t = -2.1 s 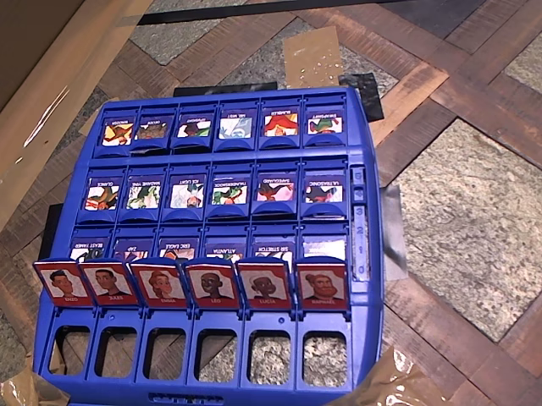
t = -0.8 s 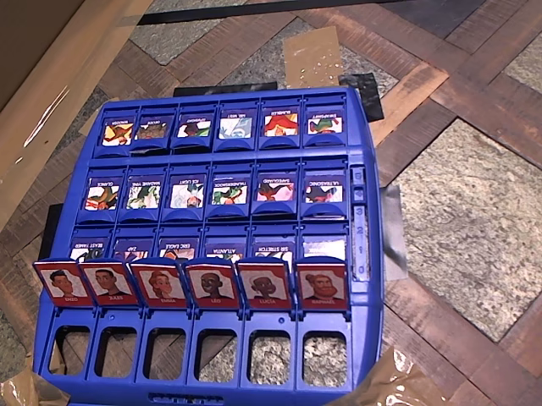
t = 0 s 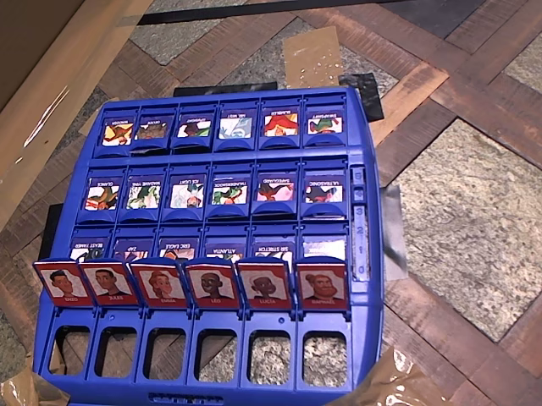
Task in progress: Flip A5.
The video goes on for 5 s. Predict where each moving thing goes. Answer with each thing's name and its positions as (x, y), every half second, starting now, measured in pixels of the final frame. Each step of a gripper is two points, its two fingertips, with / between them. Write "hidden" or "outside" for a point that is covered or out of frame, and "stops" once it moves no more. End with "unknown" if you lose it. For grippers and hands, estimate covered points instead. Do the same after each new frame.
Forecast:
blue flap with Raphael character card: (323, 285) (323, 285) (323, 285) (323, 285) (323, 285) (323, 285) (323, 285) (323, 296) (324, 324) (324, 351) (324, 351)
red robot gripper: outside outside outside outside outside (178, 64)/(171, 48) (265, 164)/(261, 150) (285, 256)/(282, 244) (292, 285)/(289, 273) (300, 315)/(296, 303) (249, 155)/(244, 140)

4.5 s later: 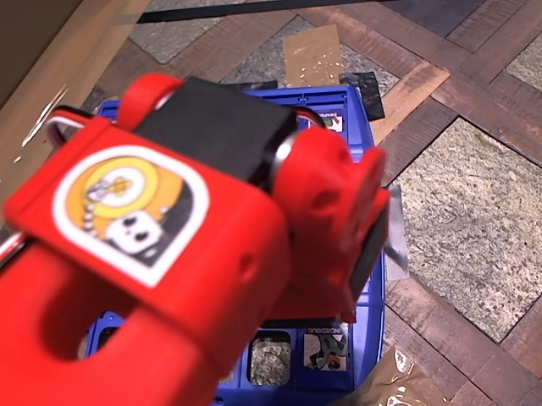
red robot gripper: (300, 315)/(296, 303) (249, 155)/(244, 140) (208, 27)/(202, 10) outside outside outside outside outside outside outside outside

